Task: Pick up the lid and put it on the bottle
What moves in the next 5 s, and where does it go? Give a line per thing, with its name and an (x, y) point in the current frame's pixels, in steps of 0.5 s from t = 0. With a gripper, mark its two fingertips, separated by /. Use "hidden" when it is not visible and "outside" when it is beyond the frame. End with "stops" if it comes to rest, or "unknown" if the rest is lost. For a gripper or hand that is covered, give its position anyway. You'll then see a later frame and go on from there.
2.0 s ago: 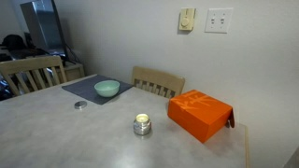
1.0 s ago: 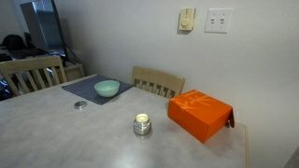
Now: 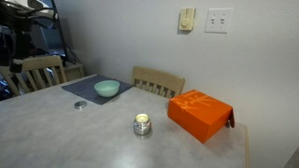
gripper: (16, 72)/(4, 66) (48, 83)/(30, 77) (52, 85)/(34, 79) (64, 93)/(48, 90) (75, 93)/(59, 91) (80, 93)/(64, 92) (81, 99)/(65, 98) (81, 98)/(65, 97) (85, 100)/(68, 100) (86, 103)/(70, 103) (89, 103)/(73, 104)

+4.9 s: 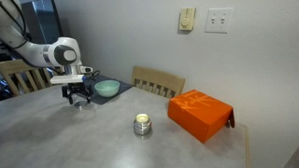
round silver lid: (80, 105) (80, 105) (80, 105) (80, 105) (80, 105) (78, 100) (76, 94) (74, 88) (73, 77) (72, 65) (71, 53)
gripper: (88, 103)/(72, 104) (89, 102)/(73, 103) (89, 103)/(74, 104) (89, 106)/(73, 107) (88, 105)/(72, 106) (83, 105)/(72, 105) (82, 104)/(71, 105) (82, 90)/(70, 91) (78, 77)/(66, 78) (77, 63)/(63, 65) (81, 53)/(67, 54)

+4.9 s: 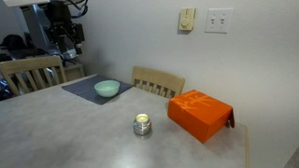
round silver lid: (71, 54) (71, 44) (71, 35) (86, 34) (102, 36) (122, 50) (134, 65) (142, 72) (142, 74) (142, 75) (141, 84)
gripper: (80, 54)/(67, 55) (83, 43)/(69, 44) (82, 36)/(67, 36) (89, 33)/(75, 34) (115, 35)/(101, 35) (131, 52)/(118, 51) (145, 66)/(132, 65) (151, 75)/(138, 73) (151, 75)/(138, 73) (151, 75)/(138, 73) (150, 85)/(137, 82)

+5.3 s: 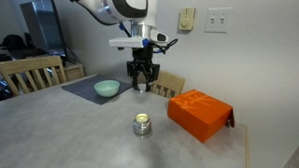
round silver lid: (140, 90) (139, 98) (137, 109) (138, 112) (138, 113) (139, 114) (139, 113) (140, 114) (141, 116) (141, 118) (142, 119)
gripper: (149, 92)/(136, 89) (147, 100)/(135, 96) (144, 112)/(132, 108) (144, 114)/(132, 109) (144, 119)/(132, 115) (146, 116)/(134, 112) (146, 115)/(135, 110) (146, 115)/(135, 109) (147, 119)/(136, 113) (148, 121)/(137, 115) (148, 122)/(137, 116)

